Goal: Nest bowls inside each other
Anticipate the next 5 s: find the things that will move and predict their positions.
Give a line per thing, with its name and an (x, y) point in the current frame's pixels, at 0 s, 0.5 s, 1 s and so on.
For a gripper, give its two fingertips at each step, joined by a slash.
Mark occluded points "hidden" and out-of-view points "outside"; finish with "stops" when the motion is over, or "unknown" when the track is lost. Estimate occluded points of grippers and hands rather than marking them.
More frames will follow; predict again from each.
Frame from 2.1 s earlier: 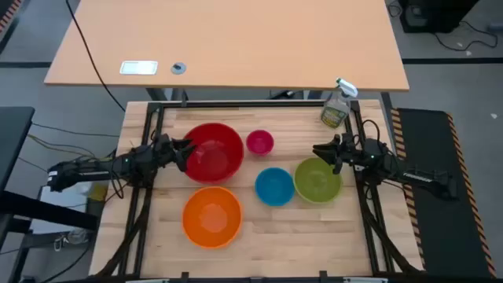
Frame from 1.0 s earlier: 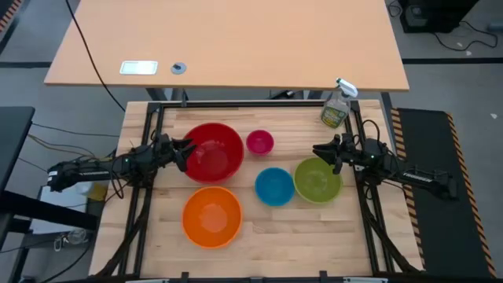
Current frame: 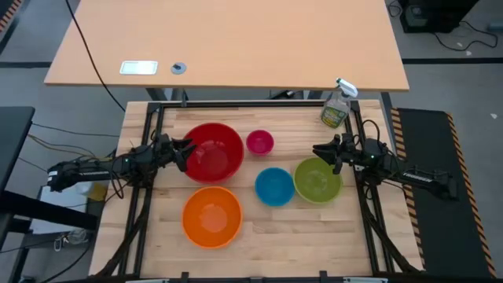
orange bowl: (212, 217) (212, 217) (212, 217) (212, 217) (212, 217) (212, 217) (212, 217) (212, 217) (212, 217) (209, 205) (206, 189)
robot's left gripper: (193, 140)/(197, 145) (193, 138)/(195, 141) (188, 131)/(186, 131) (184, 127)/(181, 127) (176, 118)/(173, 120) (173, 127)/(177, 129) (175, 135)/(182, 140) (177, 138)/(183, 144) stops
robot's right gripper: (313, 150)/(313, 147) (313, 150)/(313, 147) (313, 149)/(313, 146) (328, 130)/(326, 128) (325, 128)/(323, 128) (294, 137)/(296, 136) (267, 165)/(270, 160) (237, 199)/(241, 190) (230, 206)/(236, 197) (233, 206)/(234, 204) (225, 204)/(225, 204)

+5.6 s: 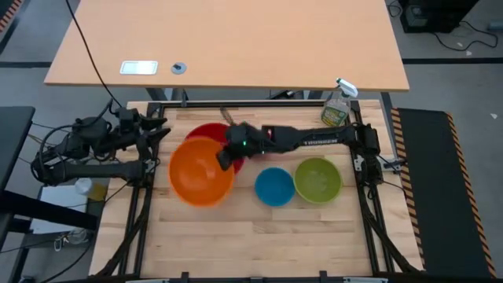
red bowl: (212, 153) (214, 152) (216, 152) (218, 156) (221, 161) stops
orange bowl: (201, 171) (210, 158) (218, 146) (221, 156) (223, 162) stops
green bowl: (317, 180) (317, 180) (317, 180) (317, 180) (317, 180) (317, 180) (317, 180) (317, 180) (300, 175) (270, 166) (219, 162)
blue bowl: (274, 186) (274, 186) (274, 186) (274, 186) (274, 186) (274, 186) (274, 186) (274, 186) (271, 187) (265, 188) (264, 189)
robot's left gripper: (167, 120)/(171, 130) (168, 121)/(172, 128) (171, 119)/(178, 126) (181, 121)/(188, 129) (181, 123)/(188, 132) (182, 128)/(188, 136) (182, 127)/(188, 136) (180, 125)/(187, 134) stops
robot's right gripper: (217, 154)/(217, 153) (235, 125)/(235, 125) (238, 127)/(238, 126) (229, 139)/(231, 137) (222, 134)/(229, 128) (262, 148)/(267, 139) (307, 160)/(307, 151) (311, 164)/(310, 158) (315, 162)/(314, 161) (281, 147)/(281, 146) (229, 144)/(230, 143)

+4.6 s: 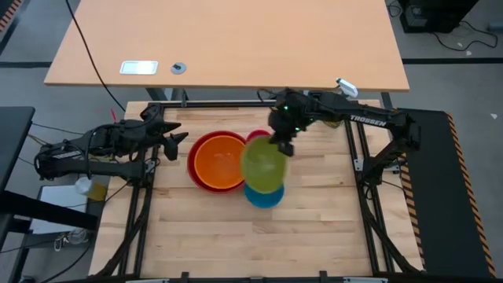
green bowl: (264, 164) (211, 159) (216, 156) (221, 157) (223, 158) stops
robot's left gripper: (181, 124)/(187, 133) (177, 124)/(184, 131) (175, 124)/(182, 132) (175, 125)/(182, 132) (175, 125)/(182, 132) (180, 129)/(186, 137) (193, 141)/(198, 151) (192, 141)/(198, 150) (192, 133)/(196, 142) stops
robot's right gripper: (268, 144)/(268, 143) (223, 141)/(224, 140) (230, 141)/(231, 140) (233, 143)/(235, 140) (233, 130)/(239, 121) (257, 153)/(262, 144) (269, 174)/(273, 165) (263, 170)/(267, 161) (231, 153)/(235, 144) (230, 148)/(233, 140) (236, 143)/(239, 135)

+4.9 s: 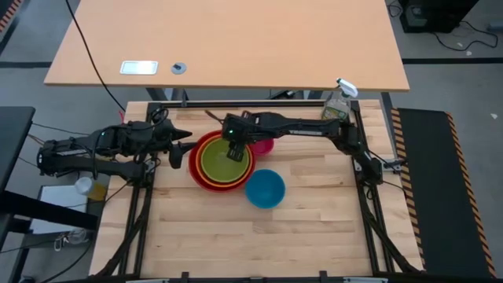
blue bowl: (265, 189) (265, 189) (265, 189) (265, 189) (265, 188) (266, 186) (266, 180) (252, 168) (233, 156) (222, 152) (226, 157)
robot's right gripper: (231, 143)/(235, 134) (250, 154)/(253, 146) (263, 164)/(266, 157) (265, 172)/(268, 164) (270, 175)/(273, 168) (271, 171)/(272, 171) (272, 167)/(272, 166) (266, 159)/(267, 159) (238, 139)/(238, 138) (232, 137)/(233, 137) (230, 146)/(231, 144)

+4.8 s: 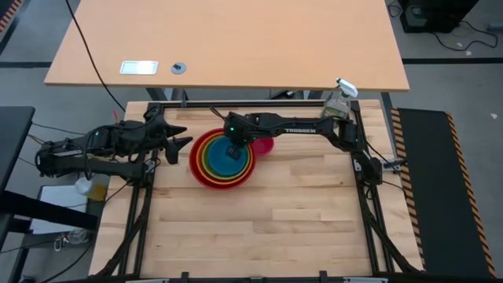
small pink bowl: (260, 142) (260, 142) (260, 142) (260, 142) (260, 142) (261, 145) (260, 147) (250, 140) (241, 134) (233, 132) (229, 145)
robot's right gripper: (232, 142)/(233, 141) (228, 145)/(232, 139) (251, 134)/(255, 126) (261, 130)/(265, 124) (264, 132)/(267, 126) (265, 144)/(268, 139) (269, 142)/(269, 142) (280, 129)/(280, 129) (265, 112)/(265, 112) (230, 122)/(230, 122) (226, 130)/(226, 130)

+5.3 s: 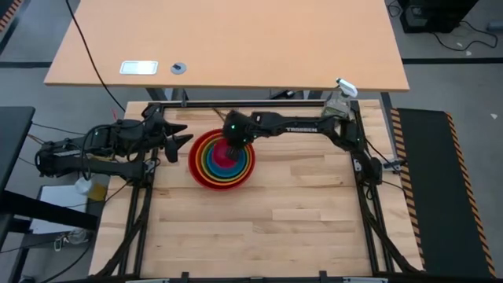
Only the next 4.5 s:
robot's left gripper: (187, 126)/(192, 135) (186, 127)/(192, 135) (185, 128)/(191, 137) (182, 126)/(188, 135) (178, 127)/(181, 133) (178, 131)/(179, 134) (185, 136)/(185, 139) (190, 140)/(190, 142) (190, 139)/(192, 141) (189, 138)/(194, 145)
robot's right gripper: (229, 144)/(229, 143) (229, 151)/(230, 148) (230, 145)/(233, 139) (236, 135)/(240, 129) (247, 121)/(251, 116) (280, 124)/(283, 123) (298, 127)/(300, 127) (301, 137)/(302, 137) (302, 139)/(303, 139) (301, 145)/(303, 141)

